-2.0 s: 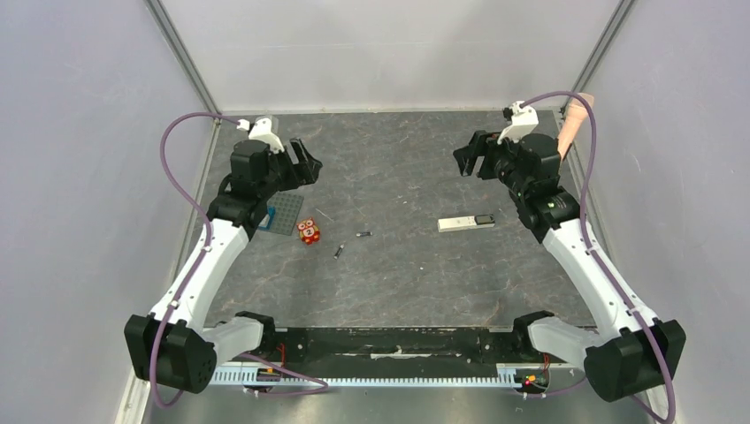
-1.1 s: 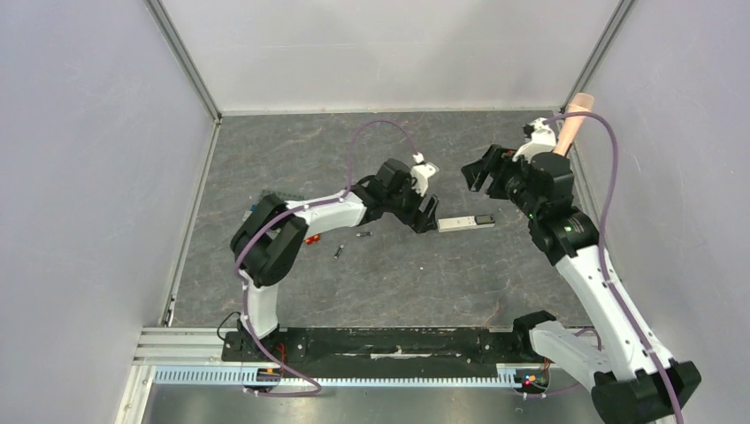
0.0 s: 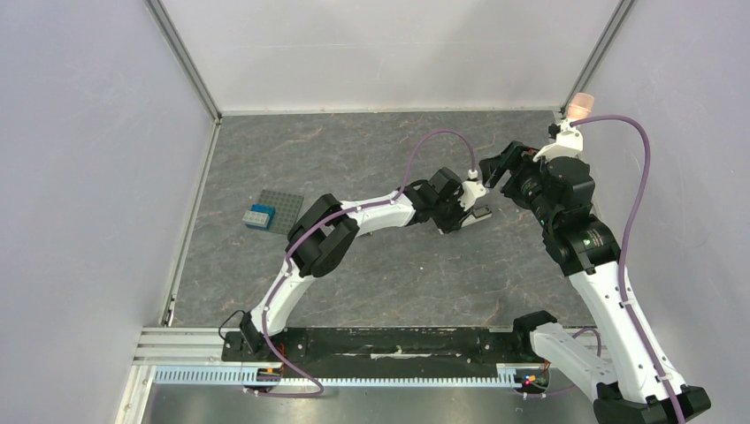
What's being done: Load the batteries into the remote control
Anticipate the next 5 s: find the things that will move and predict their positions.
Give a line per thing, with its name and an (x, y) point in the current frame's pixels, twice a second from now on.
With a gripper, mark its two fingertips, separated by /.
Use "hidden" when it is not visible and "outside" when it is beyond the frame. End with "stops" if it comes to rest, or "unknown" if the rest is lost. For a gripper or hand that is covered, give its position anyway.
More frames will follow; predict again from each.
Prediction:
white remote control: (465, 220) (437, 212) (416, 157) (413, 151) (411, 155) (407, 157) (406, 175) (405, 200) (403, 211) (400, 216) (399, 218)
robot's left gripper: (455, 221)/(459, 227) (429, 216)/(435, 218) (418, 165)/(420, 164) (414, 163)/(413, 161) (413, 170)/(412, 168) (407, 169)/(411, 171) (401, 193)/(409, 207) (388, 180)/(395, 199) (395, 195)/(396, 209) (394, 200)/(394, 213) (394, 203)/(392, 223)
robot's right gripper: (483, 160)/(511, 167) (462, 159)/(486, 163) (421, 169)/(437, 173) (420, 148)/(429, 152) (413, 145)/(419, 147) (406, 143)/(410, 141) (401, 168)/(405, 162) (402, 195)/(404, 187) (398, 210)/(399, 200) (394, 215)/(395, 204) (392, 217)/(393, 206)

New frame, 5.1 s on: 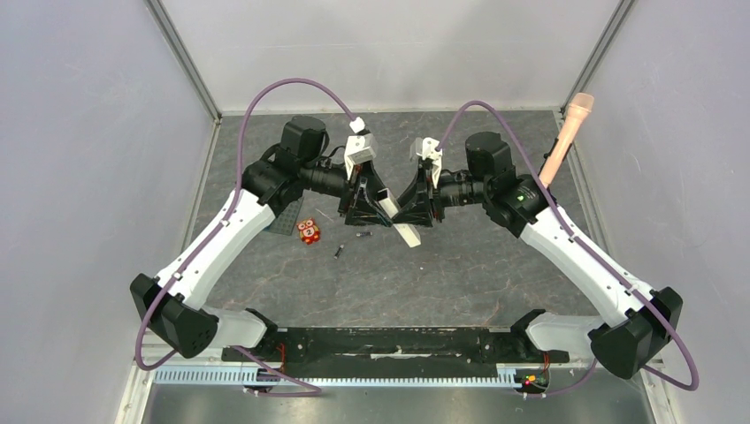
white remote control: (398, 218) (399, 217) (384, 198) (375, 180) (379, 178) (383, 178) (385, 178) (387, 181) (384, 175) (375, 166) (373, 181)
white battery cover: hidden hidden (383, 185) (384, 179) (387, 177) (390, 177) (391, 177) (393, 180) (389, 174) (381, 164) (381, 179)
robot's left gripper: (394, 203)/(393, 223) (394, 207)/(394, 215) (376, 190)/(379, 200) (368, 172)/(371, 183) (371, 167)/(372, 177) (371, 166)/(371, 177) (371, 164)/(372, 174) (372, 167)/(372, 177) (371, 169)/(372, 178) (361, 152)/(363, 161) (361, 172)/(362, 182)
robot's right gripper: (392, 217)/(393, 207) (392, 219)/(393, 208) (393, 215)/(405, 188) (408, 178)/(406, 180) (411, 179)/(401, 184) (410, 175)/(401, 178) (409, 178)/(401, 181) (411, 183)/(404, 187) (411, 184)/(404, 188) (415, 187)/(403, 192) (409, 189)/(400, 195)

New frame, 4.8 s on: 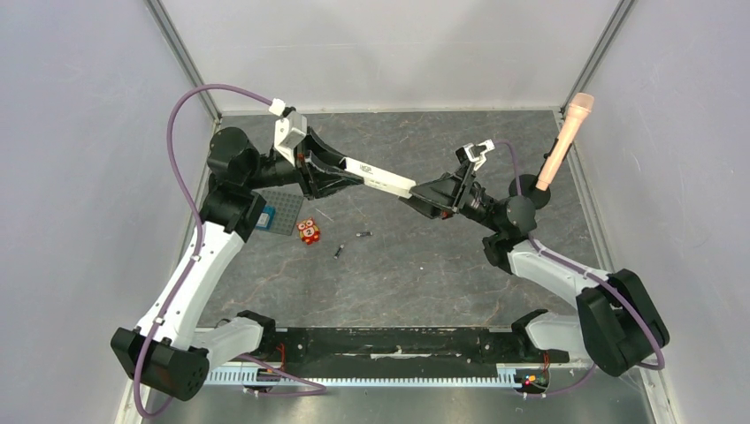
white remote control: (374, 177) (371, 187) (369, 190) (366, 189) (358, 186) (348, 184) (344, 189) (346, 189) (361, 220) (361, 241) (357, 226)
white battery cover: (382, 175) (378, 187) (376, 190) (377, 189) (371, 180) (390, 183) (420, 216) (424, 222) stops
robot's left gripper: (361, 166)/(363, 176) (360, 179)/(361, 189) (358, 181)/(360, 191) (357, 180)/(359, 190) (354, 177)/(357, 186) (336, 178)/(342, 185) (336, 183)/(342, 188) (338, 182)/(344, 187) (352, 210)/(354, 218) (354, 230)/(352, 240) (352, 218)/(352, 228)
robot's right gripper: (410, 188)/(400, 195) (400, 191)/(399, 196) (398, 196)/(400, 200) (399, 199)/(399, 201) (400, 193)/(400, 193) (412, 182)/(412, 182) (434, 221)/(434, 221) (442, 234)/(458, 246) (397, 212)/(410, 202) (382, 263)/(373, 236) (365, 253)/(367, 228)

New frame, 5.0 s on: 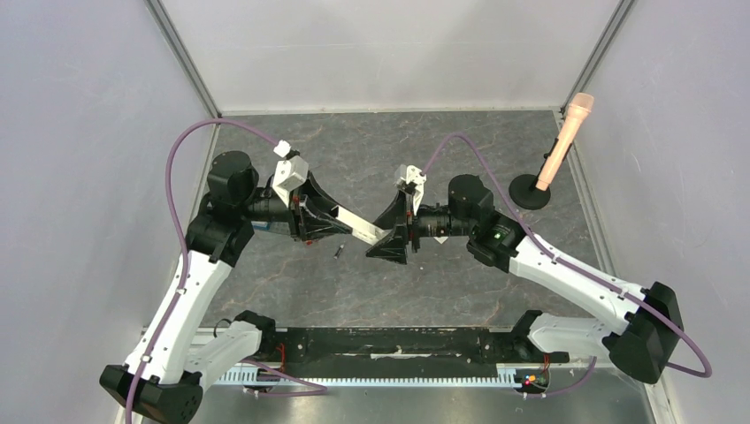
white remote control: (356, 225) (356, 213) (355, 199) (352, 192) (348, 190) (313, 192) (266, 197) (251, 206) (244, 210) (259, 210) (330, 210)
robot's left gripper: (352, 217)/(352, 227) (353, 200)/(355, 222) (343, 179)/(353, 182) (346, 169)/(354, 169) (353, 179)/(356, 177) (295, 176)/(301, 173) (258, 183)/(265, 180) (238, 191)/(245, 188) (234, 196)/(241, 193) (251, 194)/(259, 192) (335, 194)/(341, 195)
robot's right gripper: (366, 252)/(369, 228) (368, 241)/(371, 231) (359, 212)/(367, 204) (353, 216)/(362, 209) (353, 214)/(362, 207) (348, 216)/(368, 204) (335, 233)/(349, 231) (331, 242)/(344, 242) (342, 245)/(346, 246) (350, 242)/(351, 242) (423, 209)/(423, 209)

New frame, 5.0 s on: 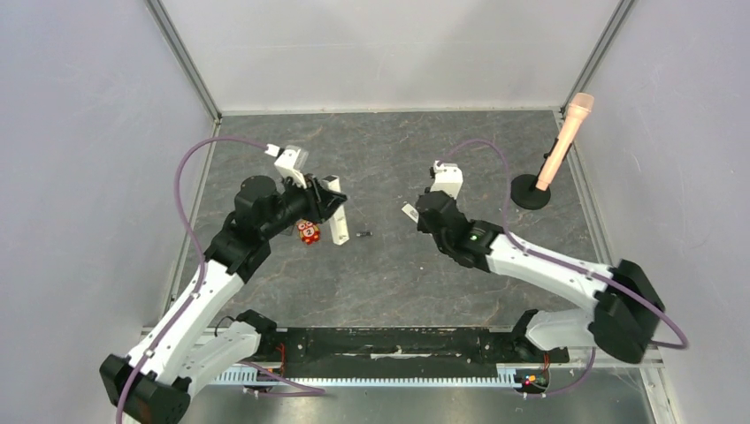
white remote control: (336, 210) (365, 196) (370, 191) (370, 189) (370, 189) (370, 191) (370, 190) (369, 190) (368, 189) (368, 187) (364, 173)
small black battery: hidden (419, 194) (395, 203) (376, 207) (375, 207) (375, 208) (375, 208) (374, 208) (375, 207) (376, 204) (374, 189)
robot's left gripper: (339, 193)/(345, 195) (369, 178)/(372, 181) (376, 170)/(378, 171) (376, 171)/(377, 172) (375, 171)/(377, 171) (376, 173)/(377, 173) (374, 172)/(375, 172) (374, 172)/(375, 172) (373, 172)/(374, 171) (371, 168)/(373, 168) (364, 155)/(365, 154)
robot's right gripper: (423, 208)/(424, 208) (419, 183)/(419, 183) (387, 200)/(387, 199) (375, 200)/(375, 199) (375, 199)/(375, 199) (373, 200)/(374, 200) (374, 202)/(374, 202) (372, 205)/(375, 202) (366, 207)/(380, 195) (375, 192)/(404, 183) (372, 187)/(395, 192)

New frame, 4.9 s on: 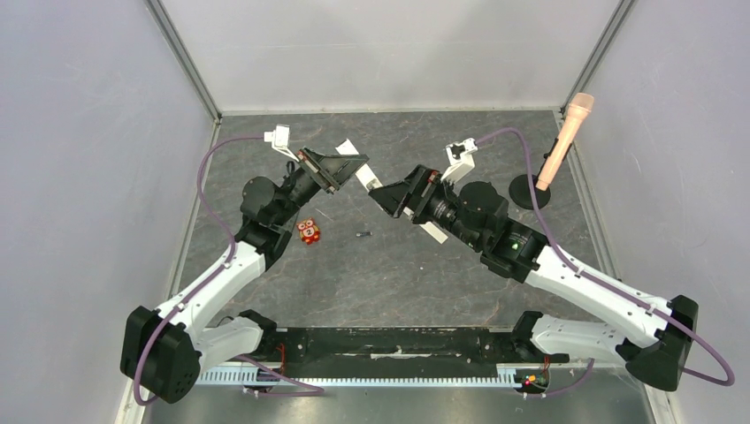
white remote control: (364, 173) (364, 175) (364, 174) (363, 174) (362, 176) (362, 177) (366, 186) (366, 190) (357, 197) (313, 204) (301, 204)
small black battery: (374, 189) (375, 191) (375, 191) (375, 191) (375, 191) (374, 193) (376, 201) (376, 206) (365, 212) (323, 219) (312, 218)
robot's left gripper: (365, 156)/(366, 155) (365, 156)/(366, 155) (365, 156)/(366, 155) (363, 156)/(363, 154) (362, 159)/(362, 156) (361, 161)/(361, 158) (365, 168)/(366, 166) (367, 172)/(368, 169) (356, 179)/(358, 177) (304, 189)/(309, 187) (293, 188)/(300, 185)
robot's right gripper: (372, 189)/(396, 193) (369, 179)/(387, 191) (368, 179)/(380, 189) (369, 181)/(377, 188) (370, 184)/(377, 189) (373, 179)/(387, 188) (375, 190)/(388, 193) (373, 197)/(379, 198) (379, 190)/(398, 192) (374, 224)/(394, 213) (361, 220)/(379, 227)

